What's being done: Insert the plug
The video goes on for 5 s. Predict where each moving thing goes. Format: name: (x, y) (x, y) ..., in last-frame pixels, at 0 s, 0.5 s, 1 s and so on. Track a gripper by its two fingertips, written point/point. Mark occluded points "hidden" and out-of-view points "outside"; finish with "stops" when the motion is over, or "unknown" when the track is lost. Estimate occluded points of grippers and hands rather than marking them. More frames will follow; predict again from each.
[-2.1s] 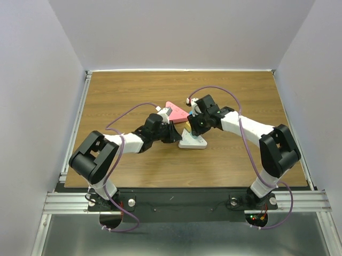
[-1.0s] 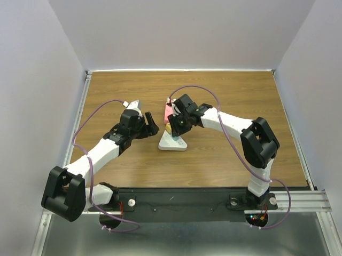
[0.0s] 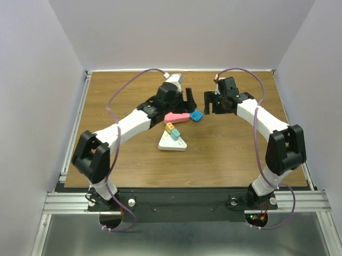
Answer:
pink triangular power strip: (175, 114) (175, 114) (175, 114) (174, 111) (171, 107) (170, 105) stops
robot's left gripper: (182, 106)/(196, 106) (191, 119)/(204, 119) (184, 124)/(197, 123) (178, 120)/(191, 117) (180, 119)/(192, 117) (185, 120)/(197, 120) (182, 116)/(192, 119) (185, 117)/(193, 120) (189, 115)/(194, 118) (193, 117)/(195, 118) (188, 124)/(190, 126)
robot's right gripper: (203, 112)/(218, 111) (198, 106)/(212, 105) (195, 103)/(208, 102) (193, 107)/(205, 106) (189, 111)/(200, 111) (190, 112)/(202, 113) (197, 111)/(209, 113) (197, 111)/(209, 113) (198, 112)/(211, 114) (199, 113)/(212, 115) (200, 109)/(211, 111)

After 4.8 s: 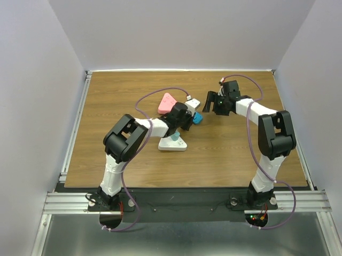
blue plug: (197, 118) (196, 119) (197, 118) (198, 117) (200, 102) (197, 107) (195, 113) (195, 116) (195, 116) (194, 115) (193, 111)
robot's left gripper: (191, 122)/(192, 123) (189, 123)/(191, 124) (192, 121)/(193, 122) (188, 120)/(195, 125) (180, 113)/(191, 120) (188, 116)/(194, 124) (190, 115)/(196, 123) (193, 114)/(197, 122) (194, 118)/(197, 123) (196, 124)/(196, 124) (194, 122)/(196, 126)
robot's right gripper: (202, 111)/(214, 113) (195, 113)/(204, 115) (192, 118)/(197, 120) (193, 119)/(194, 120) (197, 105)/(198, 105) (193, 111)/(194, 110) (192, 118)/(192, 117) (192, 121)/(192, 119) (192, 120)/(192, 119) (192, 119)/(191, 118) (190, 117)/(190, 116)

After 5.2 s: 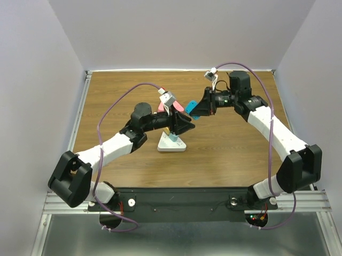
blue plug: (192, 109) (190, 97) (186, 96) (181, 98) (180, 99) (180, 99) (183, 100) (181, 101) stops
robot's left gripper: (191, 119)/(194, 125) (162, 106)/(170, 107) (156, 107)/(164, 106) (157, 107)/(164, 106) (159, 111)/(166, 109) stops
robot's right gripper: (190, 112)/(190, 111) (187, 102)/(189, 101) (183, 99)/(184, 99) (178, 101)/(180, 100) (176, 102)/(178, 101) (177, 102)/(179, 101) (180, 103)/(181, 103) (178, 104)/(179, 104) (179, 105)/(181, 104) stops

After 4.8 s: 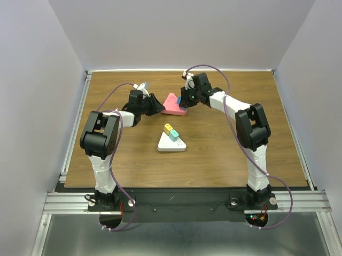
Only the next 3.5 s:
robot's left gripper: (161, 109)/(165, 108) (161, 109)/(165, 108) (161, 109)/(165, 108) (161, 109)/(165, 108) (160, 109)/(164, 108) (150, 103)/(162, 100) (124, 97)/(140, 91) (109, 97)/(125, 89)
robot's right gripper: (179, 106)/(181, 105) (179, 107)/(181, 107) (180, 109)/(182, 108) (179, 110)/(181, 109) (177, 111)/(183, 109) (179, 98)/(194, 94) (212, 106)/(228, 107) (225, 99)/(242, 102)

